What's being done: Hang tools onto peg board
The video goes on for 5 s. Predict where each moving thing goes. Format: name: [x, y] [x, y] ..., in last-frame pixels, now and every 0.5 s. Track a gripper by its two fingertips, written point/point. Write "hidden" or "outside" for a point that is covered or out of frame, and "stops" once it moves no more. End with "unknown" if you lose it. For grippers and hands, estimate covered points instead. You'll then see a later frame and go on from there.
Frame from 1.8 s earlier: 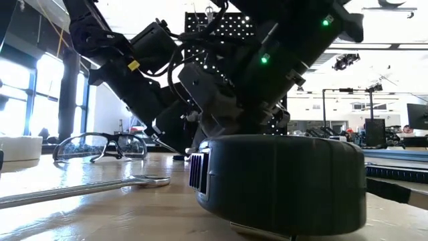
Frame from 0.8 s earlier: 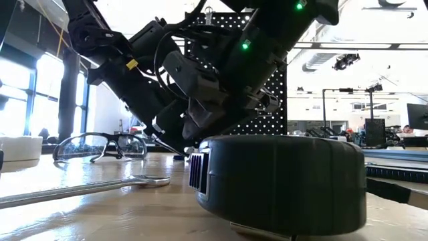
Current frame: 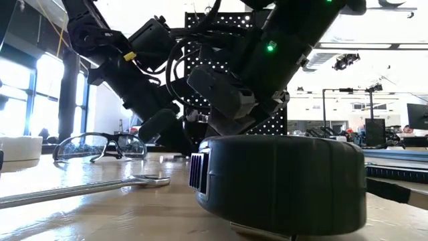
small silver combination wrench: [184, 159] [182, 162] [181, 165] [181, 165] [181, 165] [175, 165] [155, 164] [147, 164] stops
left gripper: [191, 156]/[195, 154] [184, 130]/[187, 128] [172, 120]/[175, 116] [166, 143]/[171, 138] [174, 165]/[181, 160] [162, 165]/[170, 160] [130, 162]/[137, 158] [129, 149]/[135, 145] [138, 144]/[143, 140] [140, 155]/[145, 151] [144, 166]/[149, 162]
right gripper: [203, 147]/[211, 150] [211, 141]/[219, 144] [209, 137]/[217, 139] [193, 142]/[201, 144] [189, 152]/[196, 154] [192, 153]/[200, 155] [193, 143]/[201, 146] [191, 142]/[198, 144] [191, 146]/[197, 148] [189, 152]/[196, 154] [187, 157]/[194, 159]

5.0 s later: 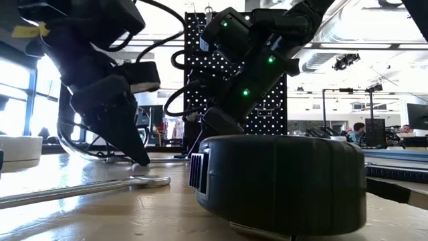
small silver combination wrench: [148, 161] [146, 159] [148, 152] [150, 141] [157, 113] [171, 57] [179, 20] [181, 14] [181, 16] [180, 20] [178, 26]
clear safety glasses with black frame: [103, 141] [110, 140] stops
left gripper: [144, 166]/[149, 162] [156, 167]/[160, 163] [148, 158]/[152, 154] [143, 146]/[148, 143] [156, 118]/[160, 114] [171, 60]/[174, 56] [181, 21]/[183, 17] [184, 13]/[186, 9] [183, 16]/[185, 12] [179, 24]/[181, 20] [178, 30]/[180, 26]
right gripper: [187, 157]/[194, 159] [188, 157]/[195, 159] [192, 139]/[199, 142] [200, 113]/[207, 116] [223, 61]/[229, 64] [249, 56]/[254, 58] [270, 53]/[274, 56] [283, 49]/[286, 53] [289, 50]/[293, 54] stops

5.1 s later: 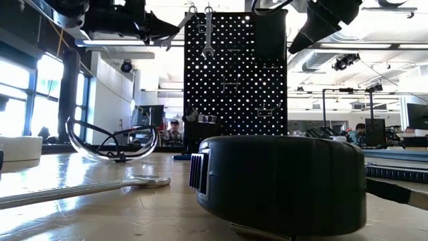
small silver combination wrench: [179, 28] [184, 33] [205, 35] [197, 35] [194, 35] stops
left gripper: [179, 32]/[180, 28] [185, 37]/[186, 33] [181, 57]/[184, 52] [169, 64]/[183, 55] [180, 80]/[201, 72] [213, 108]/[232, 104] [227, 129]/[244, 124] [241, 150]/[255, 145] [244, 155]/[257, 150] [243, 156]/[255, 151] [242, 157]/[254, 153]
right gripper: [288, 50]/[292, 54] [288, 50]/[292, 54] [290, 52]/[294, 55] [303, 105]/[309, 109] [316, 143]/[326, 146] [320, 151]/[333, 155] [307, 153]/[321, 156] [295, 155]/[309, 158] [293, 150]/[305, 153] [293, 144]/[303, 147] [293, 137]/[301, 141]

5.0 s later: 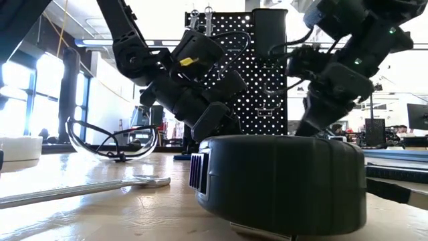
large silver combination wrench: hidden hidden hidden hidden hidden [256, 85] [232, 24] [230, 4] [231, 5] [227, 6] [231, 2]
left gripper: [242, 157]/[254, 153] [242, 157]/[254, 153] [243, 156]/[255, 152] [241, 145]/[252, 141] [223, 92]/[231, 87] [199, 23]/[207, 20] [194, 0]/[203, 0] [209, 0]/[217, 0] [213, 0]/[221, 0] [217, 1]/[223, 0] [218, 0]/[223, 0]
right gripper: [293, 137]/[301, 141] [312, 153]/[323, 155] [322, 162]/[333, 164] [316, 157]/[323, 159] [297, 137]/[304, 140] [269, 92]/[275, 95] [247, 33]/[253, 36] [229, 12]/[233, 16] [229, 12]/[233, 16] [223, 11]/[227, 15] [226, 7]/[230, 11]

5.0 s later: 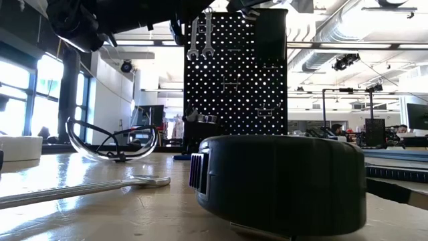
large silver combination wrench: [231, 2] [228, 2] [226, 4] [224, 6] [225, 21] [235, 47] [257, 71] [263, 69] [270, 76] [295, 73] [308, 101]
left gripper: [218, 0]/[223, 0] [217, 0]/[221, 0] [216, 0]/[220, 0] [215, 0]/[218, 0] [222, 8]/[224, 4] [236, 35]/[238, 30] [263, 60]/[264, 55] [266, 56]/[268, 51] [263, 66]/[264, 59] [251, 68]/[255, 57] [240, 68]/[249, 53]
right gripper: [226, 7]/[230, 11] [222, 7]/[226, 11] outside outside [262, 5]/[269, 8] [272, 39]/[279, 43] [266, 79]/[277, 84] [255, 76]/[262, 84] [264, 89]/[267, 93] [286, 83]/[289, 87] [298, 107]/[300, 112]

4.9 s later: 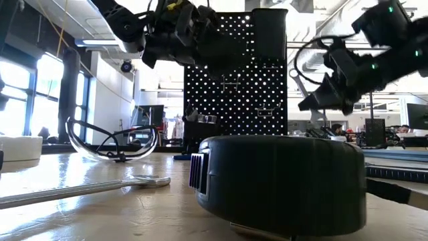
large silver combination wrench: [308, 98] [308, 110] [296, 117] [284, 123] [288, 125] [290, 127] [286, 124] [286, 126] stops
left gripper: [241, 68]/[249, 54] [239, 68]/[251, 52] [240, 68]/[252, 53] [241, 68]/[253, 54] [251, 64]/[247, 46] [253, 65]/[247, 48] [253, 65]/[247, 48] [253, 66]/[247, 49] [251, 69]/[245, 52] [245, 80]/[241, 62] [234, 96]/[230, 82]
right gripper: [298, 105]/[300, 110] [298, 115]/[300, 120] [289, 123]/[291, 127] [280, 131]/[282, 135] [283, 132]/[286, 136] [287, 133]/[290, 137] [280, 131]/[282, 135] [281, 132]/[285, 136] [284, 134]/[289, 138] [286, 135]/[293, 139] [286, 125]/[292, 131]

